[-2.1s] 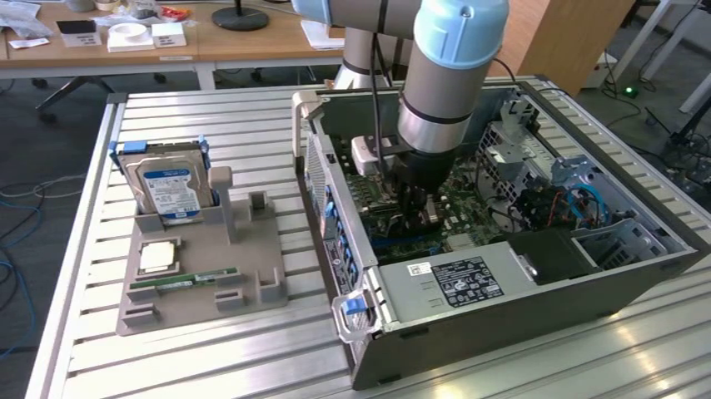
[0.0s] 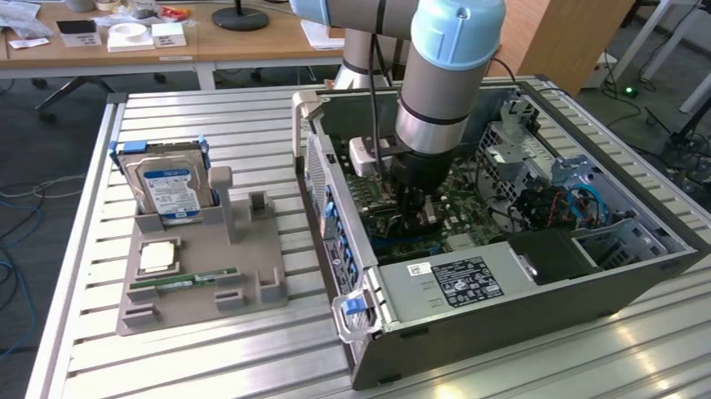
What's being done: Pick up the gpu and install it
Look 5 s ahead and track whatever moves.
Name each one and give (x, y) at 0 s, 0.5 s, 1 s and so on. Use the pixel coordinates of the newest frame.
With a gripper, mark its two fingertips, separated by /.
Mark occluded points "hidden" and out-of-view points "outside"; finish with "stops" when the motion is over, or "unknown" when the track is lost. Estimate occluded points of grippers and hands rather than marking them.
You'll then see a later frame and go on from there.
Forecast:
gripper: (399, 224)/(403, 232) (399, 224)/(403, 232) (399, 224)/(403, 232) (399, 224)/(403, 233) (399, 224)/(403, 233) (399, 224)/(403, 233) (399, 224)/(403, 233) (398, 221)/(404, 235) (397, 216)/(406, 239) (396, 214)/(407, 239) (398, 208)/(409, 233)

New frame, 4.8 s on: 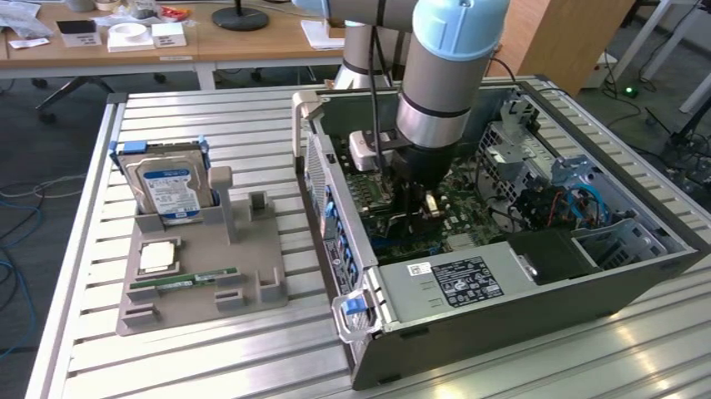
gripper: (397, 211)/(408, 236) (399, 203)/(410, 229) (402, 195)/(413, 220) (404, 186)/(416, 212) (406, 180)/(418, 206) (408, 174)/(420, 200) (409, 170)/(422, 195) stops

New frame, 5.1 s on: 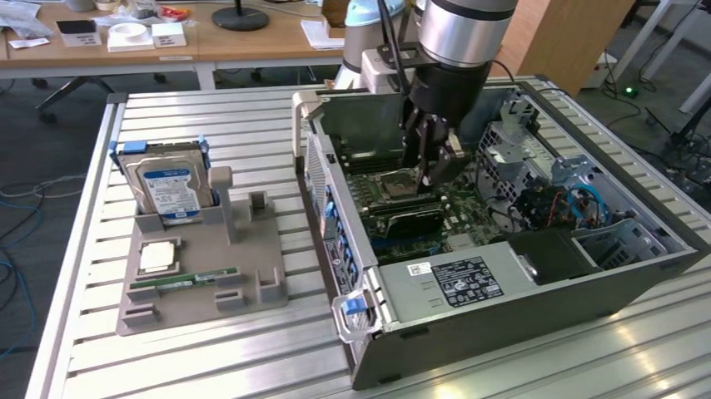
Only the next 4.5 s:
gripper: (407, 166)/(420, 192) (407, 165)/(420, 191) (407, 165)/(420, 191) (407, 165)/(420, 191) (409, 171)/(417, 187) (412, 177)/(414, 181) (413, 179)/(413, 179) (413, 179)/(413, 179) (413, 183)/(413, 183) (412, 187)/(412, 188)

